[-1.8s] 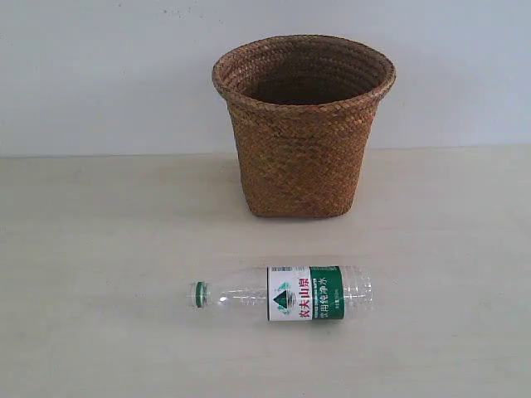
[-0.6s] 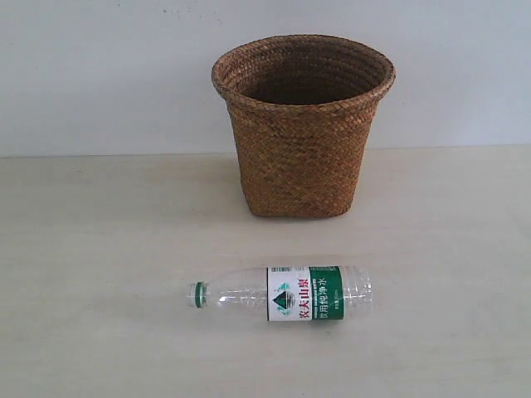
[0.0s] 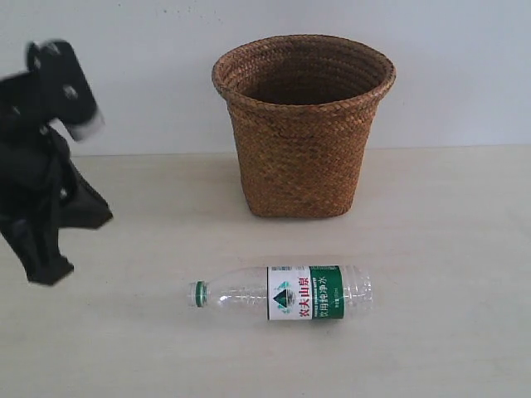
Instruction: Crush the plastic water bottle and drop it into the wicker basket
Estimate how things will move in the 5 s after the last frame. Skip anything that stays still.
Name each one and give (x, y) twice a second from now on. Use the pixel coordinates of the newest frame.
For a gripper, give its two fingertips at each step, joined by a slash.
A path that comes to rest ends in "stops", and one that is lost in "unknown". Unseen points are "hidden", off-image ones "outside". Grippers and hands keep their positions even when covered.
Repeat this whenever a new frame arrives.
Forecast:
clear plastic water bottle: (284, 294) (284, 294) (284, 294) (284, 294) (284, 294) (284, 294) (284, 294) (284, 282) (289, 285) (293, 292) (294, 296)
robot's left gripper: (105, 218)/(106, 222) (149, 270)/(142, 331) (179, 256)/(176, 321) (180, 274)/(183, 333) (195, 260)/(202, 317) (199, 277)/(210, 328) (205, 287)/(216, 337) (212, 283)/(222, 316) (211, 308)/(213, 332) (214, 304)/(214, 330) (216, 297)/(217, 323)

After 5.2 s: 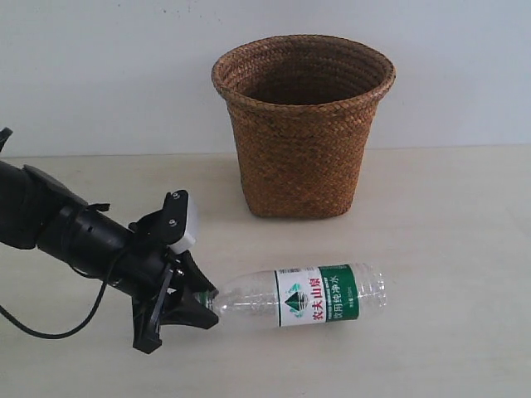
clear plastic water bottle: (294, 297) (289, 304) (286, 300) stops
robot's left gripper: (215, 299)/(215, 325) (210, 304)/(209, 329) (207, 309)/(207, 335) (209, 297)/(208, 323) (208, 297)/(208, 324) (208, 297)/(208, 323) (209, 295)/(209, 321) (209, 296)/(209, 321) (209, 296)/(209, 321) (205, 294)/(205, 320) (210, 298)/(210, 323)
robot's right gripper: outside (460, 104)/(460, 104) (485, 105)/(486, 105) (353, 228)/(353, 228) (331, 279)/(331, 279) (324, 303)/(324, 303) (323, 307)/(323, 307) (306, 278)/(306, 278) (252, 288)/(252, 288) (255, 304)/(255, 304) (258, 271)/(258, 271)

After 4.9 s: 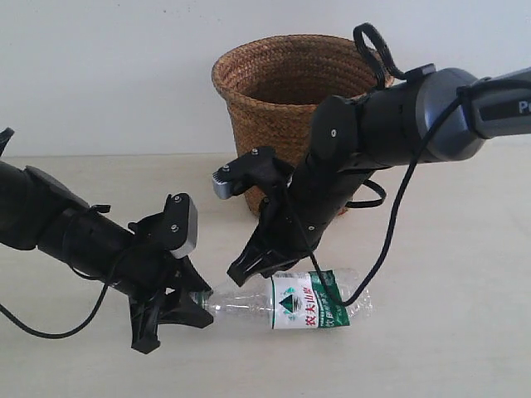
clear plastic water bottle: (285, 301) (285, 302) (285, 304) (279, 303) (272, 301) (279, 299) (284, 298) (285, 297) (307, 216) hidden (311, 130)
robot's left gripper: (210, 297)/(210, 323) (212, 308)/(210, 335) (211, 300)/(210, 326) (206, 297)/(205, 323) (203, 293)/(203, 318) (209, 297)/(209, 323) (209, 297)/(209, 323) (209, 296)/(210, 321) (211, 273)/(216, 296) outside (232, 16)/(279, 11)
robot's right gripper: (258, 269)/(258, 269) (260, 288)/(261, 288) (266, 261)/(266, 261) (267, 303)/(268, 303) (256, 319)/(256, 319) (261, 241)/(262, 241) (344, 264)/(345, 264) (497, 263)/(497, 263) (499, 298)/(499, 298) stops

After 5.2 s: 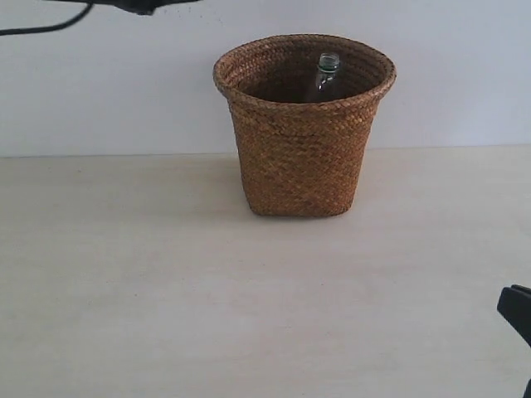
clear plastic water bottle: (311, 130) (304, 159) hidden hidden hidden hidden hidden hidden hidden hidden hidden
robot's left gripper: outside (39, 44)/(42, 43) outside outside outside outside outside outside stops

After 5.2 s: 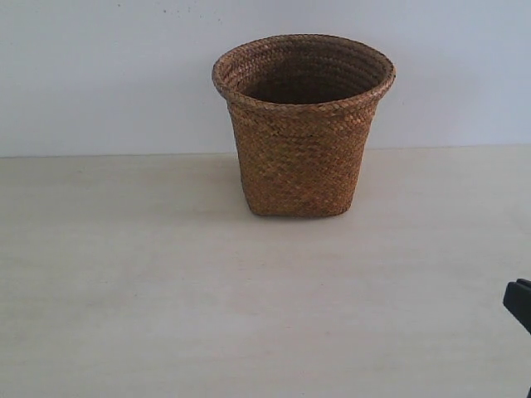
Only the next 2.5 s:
robot's right gripper: (505, 293)/(505, 292) outside outside outside stops

